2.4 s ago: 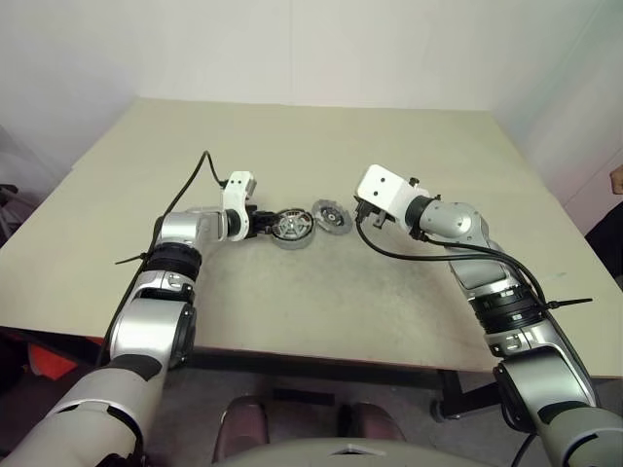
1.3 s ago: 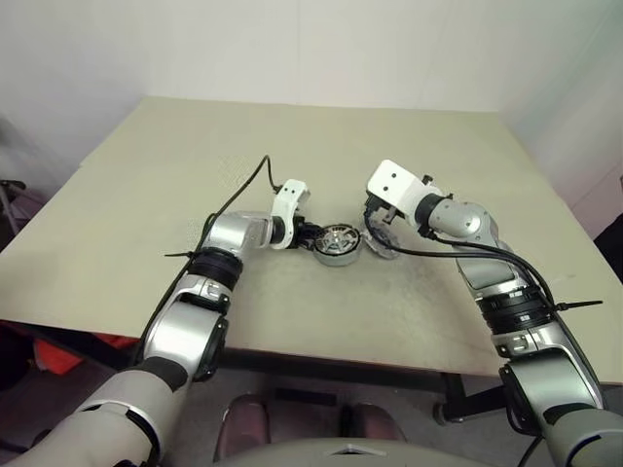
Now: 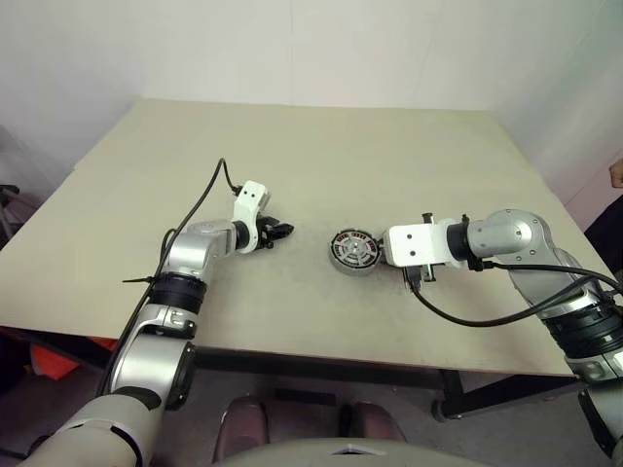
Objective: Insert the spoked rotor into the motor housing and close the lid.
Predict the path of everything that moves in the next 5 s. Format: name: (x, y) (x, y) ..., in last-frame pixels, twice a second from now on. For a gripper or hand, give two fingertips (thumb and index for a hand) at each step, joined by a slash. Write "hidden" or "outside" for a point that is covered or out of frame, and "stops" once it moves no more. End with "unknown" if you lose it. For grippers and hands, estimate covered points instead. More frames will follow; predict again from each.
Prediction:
round grey motor housing: (354, 252) (354, 252) (354, 251) (350, 248) (340, 242) (329, 238) stops
spoked metal rotor: (355, 248) (354, 248) (354, 248) (350, 245) (340, 239) (329, 234) stops
round grey lid: (399, 248) (397, 247) (397, 247) (395, 246) (385, 244) (375, 243) (376, 243) (379, 244) (377, 244) (377, 241) (372, 238)
right gripper: (386, 253)/(387, 248) (380, 262)/(381, 255) (375, 261)/(375, 254) (371, 259)/(371, 252) (358, 252)/(359, 245) (341, 241)/(343, 231) (343, 232)/(347, 213) (399, 232)/(405, 239) (381, 247)/(387, 256) (367, 232)/(372, 250) (364, 216)/(365, 240)
human hand: (617, 185)/(613, 183) (615, 186)/(610, 184) (613, 186)/(607, 185) (609, 184)/(601, 183) (609, 183)/(599, 182) (611, 183)/(601, 182) (613, 185)/(605, 184) (617, 190)/(612, 188) (619, 189)/(614, 187) stops

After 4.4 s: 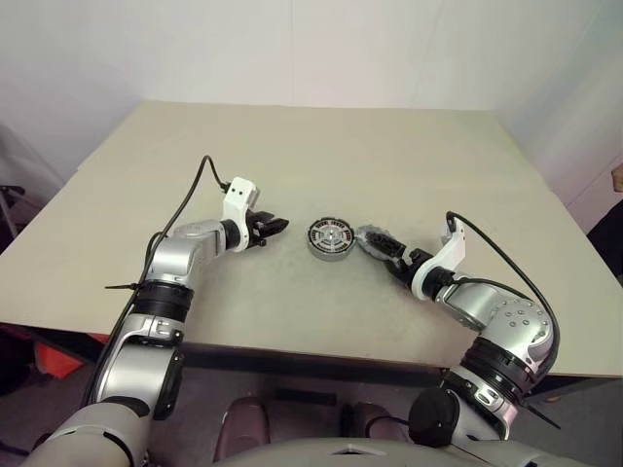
round grey lid: (377, 242) (378, 237) (348, 238) (335, 239) (334, 237) (334, 237) stops
right gripper: (366, 235)/(372, 251) (372, 219)/(372, 245) (333, 202)/(339, 218) (321, 212)/(349, 208) (320, 243)/(345, 220) (321, 240)/(342, 220) (322, 235)/(344, 217) stops

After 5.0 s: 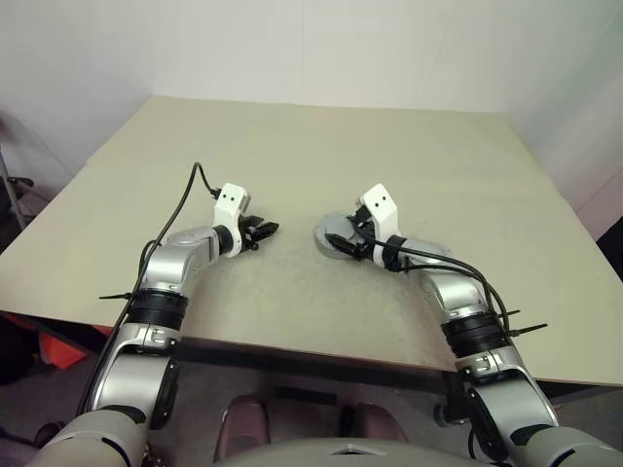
round grey motor housing: (338, 238) (337, 238) (338, 238) (341, 240) (342, 240) (342, 239) (342, 240) (343, 240) (347, 244) stops
round grey lid: (338, 233) (337, 233) (338, 233) (341, 236) (342, 236) (342, 236) (342, 236) (343, 236) (347, 238) stops
left gripper: (279, 225)/(265, 219) (279, 227)/(266, 221) (283, 228)/(270, 222) (286, 225)/(273, 220) (292, 220)/(280, 215) (314, 199)/(309, 200) (321, 213)/(316, 215) (328, 227)/(323, 229) (334, 230)/(330, 232) (337, 233)/(333, 234) (338, 235)/(333, 236)
right gripper: (325, 234)/(346, 217) (324, 233)/(346, 216) (324, 234)/(347, 217) (327, 237)/(349, 219) (328, 237)/(349, 220) (327, 237)/(349, 220) (328, 238)/(349, 220) (328, 238)/(350, 221) (335, 236)/(361, 216) (352, 218)/(377, 207) (372, 234)/(387, 249)
human hand: outside outside outside outside outside (621, 203)/(619, 201) (619, 198)/(613, 197) (616, 193)/(607, 192) (619, 200)/(612, 199) outside outside

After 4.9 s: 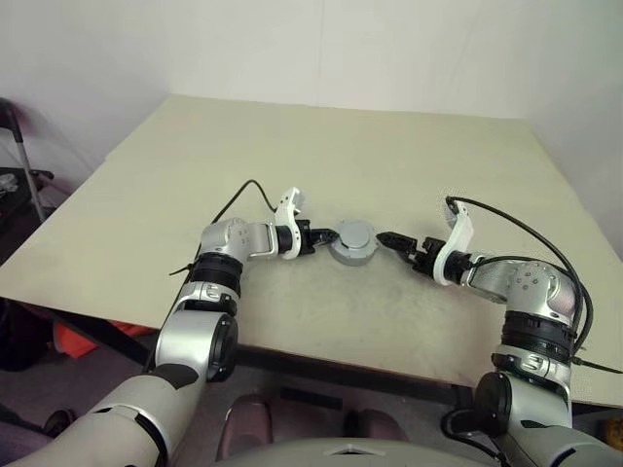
round grey motor housing: (353, 245) (346, 244) (340, 242) (335, 240) (330, 237) (334, 189) (325, 180) (318, 178) (318, 177) (319, 176) (269, 173)
round grey lid: (353, 239) (346, 238) (340, 237) (336, 235) (331, 233) (333, 184) (325, 174) (318, 173) (318, 171) (319, 170) (269, 168)
left gripper: (340, 235)/(335, 236) (333, 233)/(328, 234) (326, 228)/(322, 231) (322, 225)/(318, 228) (322, 216)/(317, 221) (294, 199)/(291, 203) (294, 179)/(295, 202) (306, 161)/(309, 197) (309, 160)/(309, 193) (309, 163)/(307, 191) (260, 162)/(260, 183)
right gripper: (376, 235)/(391, 250) (355, 230)/(370, 247) (342, 227)/(357, 245) (336, 226)/(350, 244) (330, 223)/(343, 240) (337, 173)/(343, 197) (329, 163)/(334, 189) (321, 160)/(329, 187) (320, 158)/(328, 186) (320, 157)/(329, 186) (337, 156)/(350, 184)

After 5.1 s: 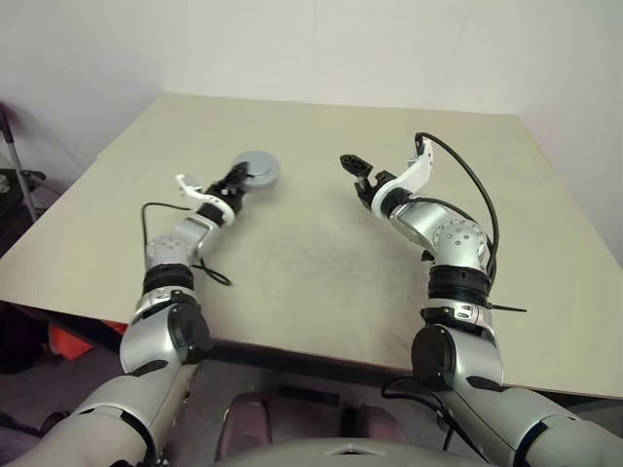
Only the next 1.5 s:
round grey motor housing: (256, 172) (241, 200) (235, 201) hidden
round grey lid: (256, 167) (241, 196) (235, 197) hidden
left gripper: (247, 161)/(248, 181) (235, 189)/(237, 203) (182, 178)/(184, 202) (268, 178)/(250, 173)
right gripper: (341, 158)/(354, 183) (336, 160)/(349, 186) (334, 165)/(350, 188) (384, 190)/(413, 183)

